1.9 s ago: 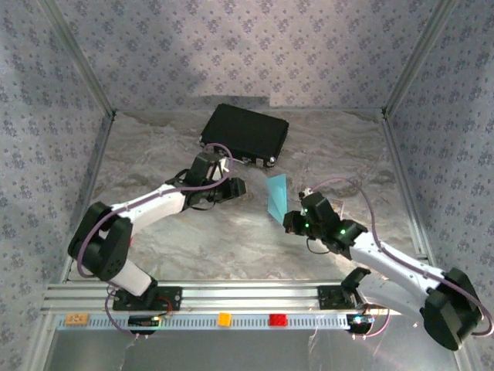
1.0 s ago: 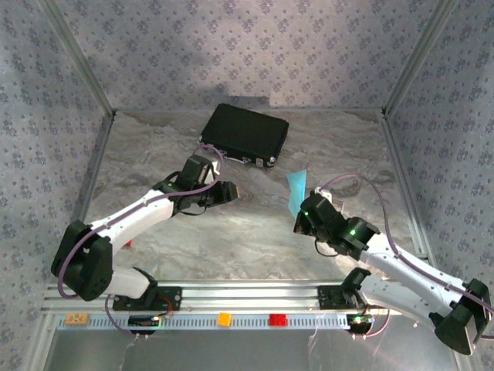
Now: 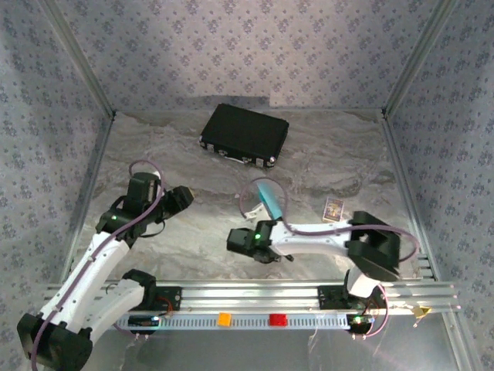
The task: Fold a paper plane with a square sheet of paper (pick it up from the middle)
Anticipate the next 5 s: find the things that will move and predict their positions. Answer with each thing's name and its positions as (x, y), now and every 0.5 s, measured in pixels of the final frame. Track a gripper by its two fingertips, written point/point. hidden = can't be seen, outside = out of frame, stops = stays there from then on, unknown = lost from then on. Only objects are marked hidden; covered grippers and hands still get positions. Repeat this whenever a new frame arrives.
light blue folded paper: (270, 206) (261, 213) (255, 217) (254, 218) (256, 221) stops
robot's left gripper: (176, 204)/(190, 195) (171, 209)/(186, 201) (187, 206)/(199, 198) (197, 208)/(205, 202) (206, 209)/(211, 206) (210, 212)/(214, 210) (223, 210)/(226, 208) (241, 211)/(243, 210) (250, 212)/(252, 212) (248, 215)/(249, 215) (247, 217)/(248, 217)
robot's right gripper: (280, 225)/(281, 225) (250, 242)/(262, 233) (257, 224)/(261, 224) (253, 230)/(255, 230) (250, 232)/(252, 232) (250, 228)/(252, 230) (256, 219)/(258, 221) (266, 221)/(269, 223) (268, 224)/(272, 226) (270, 227)/(279, 232) (266, 224)/(275, 230)

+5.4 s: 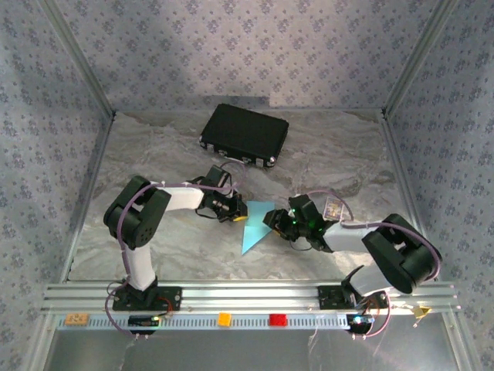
light blue folded paper: (258, 222) (258, 222) (258, 222) (258, 221) (258, 221) (258, 220) (262, 217) (269, 211) stops
robot's left gripper: (247, 217)/(248, 217) (247, 217)/(248, 217) (247, 217)/(248, 217) (247, 217)/(248, 217) (247, 217)/(248, 217) (247, 217)/(248, 217) (242, 206)/(248, 204) (251, 224)/(258, 226) (252, 228)/(261, 235) (251, 227)/(258, 233) (252, 226)/(258, 232)
robot's right gripper: (264, 220)/(271, 226) (265, 217)/(269, 221) (265, 216)/(270, 220) (264, 212)/(270, 217) (263, 212)/(268, 216) (264, 213)/(267, 215) (272, 213)/(272, 214) (277, 209)/(277, 209) stops

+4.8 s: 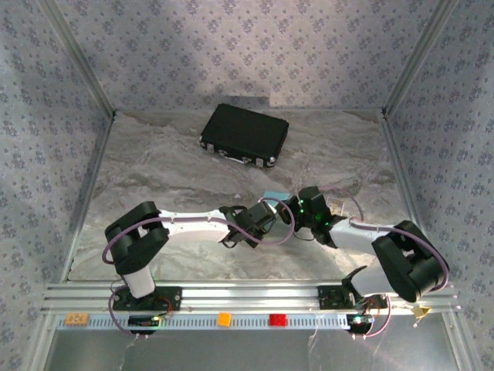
light blue folded paper: (269, 210) (269, 210) (269, 210) (270, 211) (270, 211) (270, 210) (266, 210) (263, 209) (260, 208) stops
robot's left gripper: (252, 227)/(258, 233) (252, 226)/(257, 231) (255, 228)/(255, 229) (256, 229)/(256, 229) (256, 232)/(257, 233) (257, 231)/(257, 231) (256, 230)/(256, 230) (253, 230)/(253, 230) stops
robot's right gripper: (275, 208)/(276, 208) (276, 207)/(276, 207) (276, 207)/(276, 208) (287, 203)/(292, 210) (292, 208)/(298, 216) (289, 214)/(296, 221) (275, 217)/(277, 219) (262, 210)/(263, 210) (258, 207)/(259, 208) (257, 206)/(257, 207) (262, 213)/(263, 213)

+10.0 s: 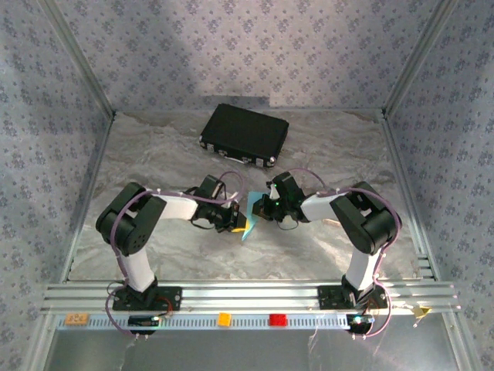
robot's left gripper: (248, 228)/(248, 228) (248, 232)/(248, 232) (247, 234)/(247, 234) (247, 236)/(247, 236) (245, 239)/(246, 239) (244, 243)/(245, 243) (235, 232)/(235, 232) (251, 223)/(251, 223) (252, 232)/(252, 232) (246, 243)/(246, 243) (240, 237)/(240, 237)

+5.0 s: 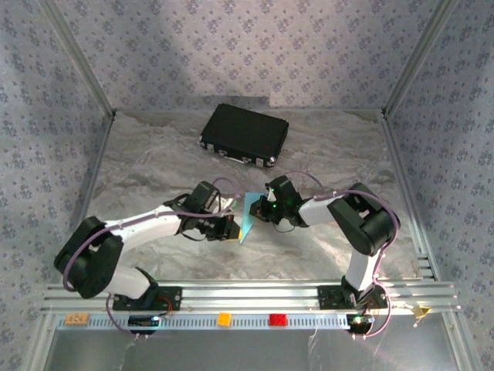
robot's left gripper: (240, 237)/(240, 237) (245, 226)/(245, 226) (245, 229)/(245, 229) stops
robot's right gripper: (250, 213)/(250, 213) (247, 216)/(248, 217) (248, 216)/(249, 217) (256, 206)/(257, 207) (250, 213)/(251, 214) (264, 202)/(265, 203) (267, 194)/(269, 195) (252, 216)/(253, 217) (249, 220)/(249, 220) (252, 225)/(252, 225) (253, 215)/(254, 215)

